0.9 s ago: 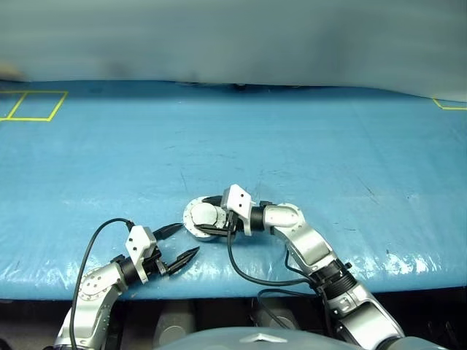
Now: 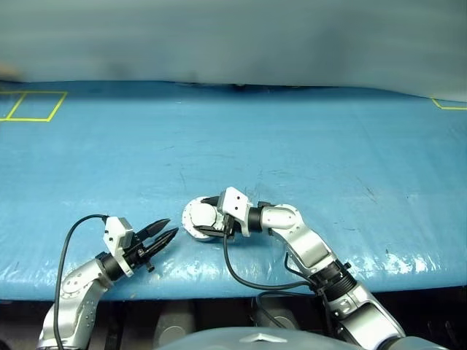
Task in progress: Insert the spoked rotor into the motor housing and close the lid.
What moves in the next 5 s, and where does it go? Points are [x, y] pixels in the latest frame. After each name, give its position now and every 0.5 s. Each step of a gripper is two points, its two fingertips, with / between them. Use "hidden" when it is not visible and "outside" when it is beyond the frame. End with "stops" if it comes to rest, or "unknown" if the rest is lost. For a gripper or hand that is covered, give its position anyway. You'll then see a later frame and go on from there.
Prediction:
round silver lid: [203, 217] [203, 217] [204, 217] [204, 217] [204, 217] [204, 217] [205, 212] [208, 190] [206, 174] [203, 180] [205, 181]
round silver motor housing: [204, 221] [204, 221] [204, 221] [205, 221] [205, 220] [205, 220] [206, 215] [208, 194] [206, 176] [203, 182] [205, 184]
left gripper: [170, 219]/[179, 228] [189, 220]/[190, 223] [190, 221]/[193, 223] [191, 222]/[193, 224] [191, 222]/[193, 224] [191, 222]/[193, 224] [188, 216]/[190, 218] [182, 200]/[188, 204] [181, 189]/[190, 191] [186, 187]/[189, 184] [190, 188]/[193, 184]
right gripper: [200, 201]/[193, 227] [200, 201]/[193, 226] [204, 192]/[194, 218] [215, 181]/[200, 202] [218, 195]/[208, 206] [220, 209]/[216, 210] [223, 211]/[221, 207] [227, 192]/[225, 188] [227, 178]/[225, 173] [224, 184]/[222, 180] [226, 184]/[223, 180]

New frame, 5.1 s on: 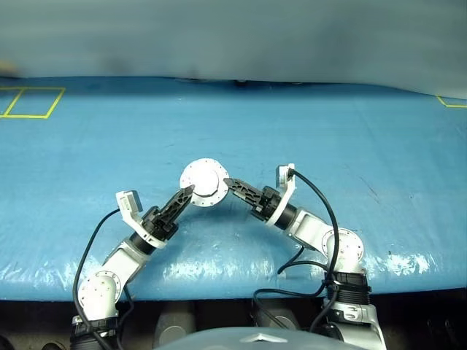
round silver lid: [205, 182] [206, 180] [198, 176] [187, 194] [187, 196] [178, 184] [170, 165] [169, 161] [166, 159] stops
round silver motor housing: [205, 184] [206, 182] [199, 177] [188, 195] [188, 198] [178, 185] [171, 167] [169, 164] [166, 163] stops
left gripper: [190, 189]/[194, 185] [194, 192]/[198, 188] [202, 197]/[207, 193] [195, 191]/[199, 183] [192, 190]/[195, 182] [182, 177]/[183, 169] [173, 159]/[173, 150] [170, 157]/[171, 147] [164, 152]/[167, 142] [156, 152]/[173, 152] [169, 163]/[193, 175]
right gripper: [226, 183]/[223, 179] [227, 178]/[225, 174] [222, 175]/[220, 171] [211, 191]/[208, 187] [211, 192]/[208, 187] [215, 182]/[212, 177] [220, 176]/[217, 170] [219, 179]/[216, 173] [217, 182]/[215, 175] [239, 168]/[227, 171] [257, 165]/[240, 179]

